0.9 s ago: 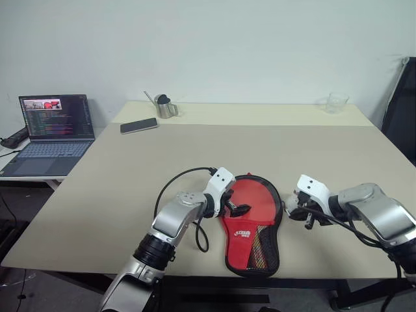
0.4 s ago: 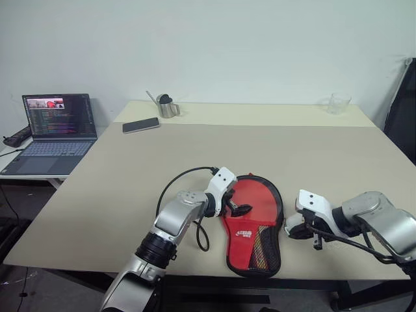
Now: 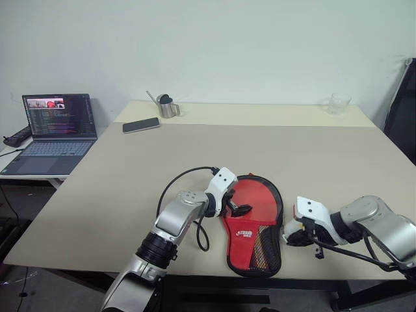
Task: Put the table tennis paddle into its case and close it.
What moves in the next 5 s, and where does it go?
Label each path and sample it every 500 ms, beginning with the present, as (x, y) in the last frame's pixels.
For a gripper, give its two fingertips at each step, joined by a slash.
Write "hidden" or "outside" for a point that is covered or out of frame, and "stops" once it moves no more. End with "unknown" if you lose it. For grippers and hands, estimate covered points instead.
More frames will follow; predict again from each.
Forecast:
white plush zipper charm: (294, 230) (292, 223) (298, 232) (299, 230) (300, 231) (302, 239) (306, 252) hidden hidden hidden (291, 290)
left gripper: (252, 207)/(249, 205) (253, 207)/(250, 205) (255, 207)/(252, 205) (272, 209)/(268, 206) (275, 209)/(272, 207) (280, 209)/(277, 206) (285, 208)/(282, 205) (287, 208)/(283, 205) (270, 206)/(266, 200) (226, 200)/(220, 187) (181, 194)/(174, 173)
right gripper: (286, 244)/(288, 235) (297, 244)/(294, 224) (293, 229)/(288, 211) (297, 238)/(290, 218) (299, 242)/(295, 229) (304, 247)/(300, 239) (311, 272)/(307, 265) (319, 300)/(315, 299) (322, 294)/(320, 291) (327, 250)/(327, 240) (332, 206)/(334, 188)

